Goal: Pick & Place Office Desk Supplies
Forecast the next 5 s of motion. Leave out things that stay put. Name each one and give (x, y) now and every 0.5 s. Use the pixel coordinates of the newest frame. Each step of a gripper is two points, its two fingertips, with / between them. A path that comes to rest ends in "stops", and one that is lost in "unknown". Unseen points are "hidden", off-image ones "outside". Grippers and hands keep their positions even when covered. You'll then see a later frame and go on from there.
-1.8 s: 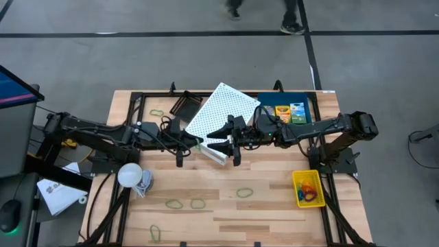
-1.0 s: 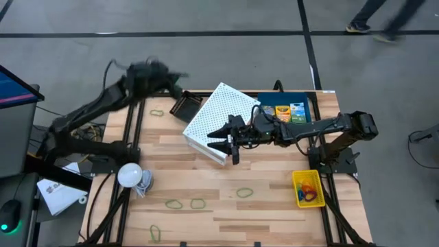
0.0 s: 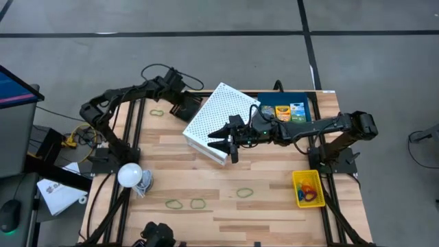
robot's left gripper: (186, 102)/(186, 102) (187, 103)/(188, 103) (184, 102)/(191, 105) (185, 96)/(191, 99) (162, 91)/(169, 91) (157, 100)/(164, 97) (155, 117)/(160, 111) (157, 119)/(160, 112) stops

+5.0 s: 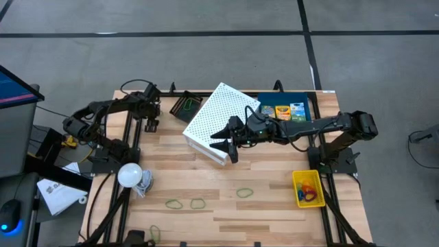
robot's left gripper: (159, 122)/(159, 115) (162, 119)/(162, 112) (161, 119)/(161, 116) (161, 115)/(161, 115) (160, 106)/(160, 106) (160, 109)/(160, 106) (165, 114)/(164, 107) (165, 113)/(163, 107) (158, 117)/(156, 112) (161, 119)/(159, 113) (161, 118)/(160, 115)

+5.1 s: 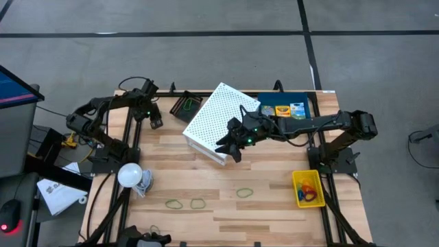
green rubber band: (156, 113) (154, 110) (156, 102) (168, 92) (179, 99) (184, 104) (186, 108) stops
robot's left gripper: (161, 118)/(160, 115) (160, 114)/(160, 114) (159, 103)/(159, 103) (172, 93)/(172, 93) (178, 97)/(178, 97) (180, 105)/(180, 105) (182, 109)/(182, 109) (180, 106)/(180, 106) (181, 105)/(181, 105) (180, 104)/(182, 105) (183, 105)/(185, 106)
robot's right gripper: (215, 151)/(216, 145) (216, 153)/(217, 147) (216, 153)/(217, 147) (216, 155)/(217, 148) (217, 159)/(218, 152) stops

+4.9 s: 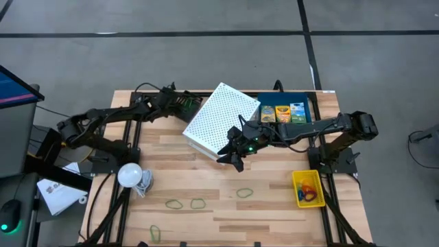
green rubber band: (244, 193) (244, 193) (244, 193) (244, 193) (244, 193) (244, 193) (244, 193) (246, 186) (240, 161) (231, 142) (225, 140)
robot's left gripper: (182, 105)/(184, 106) (182, 102)/(183, 103) (181, 108)/(181, 108) (192, 142)/(191, 145) (192, 145)/(192, 149) (192, 144)/(192, 147) (193, 142)/(193, 145) (193, 140)/(193, 143) (194, 138)/(195, 141) (208, 127)/(209, 134) (219, 127)/(219, 135)
robot's right gripper: (217, 161)/(218, 154) (216, 161)/(217, 154) (224, 170)/(225, 163) (244, 185)/(246, 178) (254, 193)/(257, 185) (248, 191)/(251, 185) (250, 193)/(252, 190) (251, 185)/(251, 185) (244, 163)/(244, 163) (231, 139)/(231, 139) (225, 135)/(225, 135)

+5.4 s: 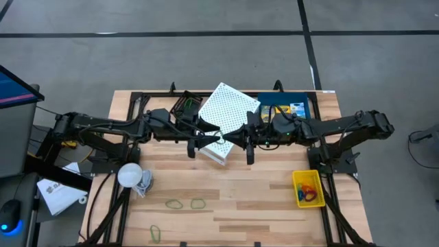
green rubber band: (220, 138) (220, 139) (219, 139) (219, 139) (219, 139) (216, 144) (199, 122) (186, 105) stops
robot's left gripper: (220, 129)/(220, 138) (220, 132)/(220, 139) (220, 134)/(220, 136) (220, 135)/(220, 135) (220, 135)/(220, 135) (220, 137)/(220, 137) (200, 92)/(200, 92) (185, 96)/(185, 96) (183, 101)/(183, 101) (180, 100)/(186, 101) (182, 97)/(188, 98)
robot's right gripper: (223, 137)/(223, 137) (222, 137)/(222, 137) (222, 137)/(222, 137) (222, 137)/(222, 136) (222, 137)/(222, 131) stops

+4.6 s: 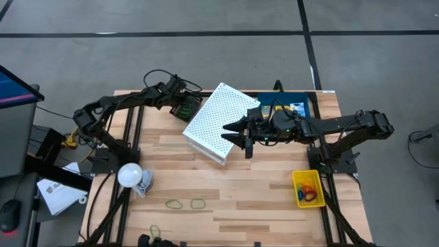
robot's left gripper: (180, 100)/(186, 101) (184, 96)/(189, 98) (186, 115)/(187, 119) (184, 170)/(183, 174) (166, 193)/(164, 197) (156, 217)/(152, 221) (157, 230)/(152, 236) (156, 227)/(152, 232) (159, 228)/(155, 234) (157, 229)/(153, 235) (159, 229)/(157, 232)
robot's right gripper: (221, 135)/(223, 128) (221, 135)/(223, 128) (222, 137)/(224, 129) (222, 136)/(223, 128) (223, 142)/(224, 134) (223, 146)/(224, 138) (223, 147)/(225, 138) (223, 145)/(225, 137) stops

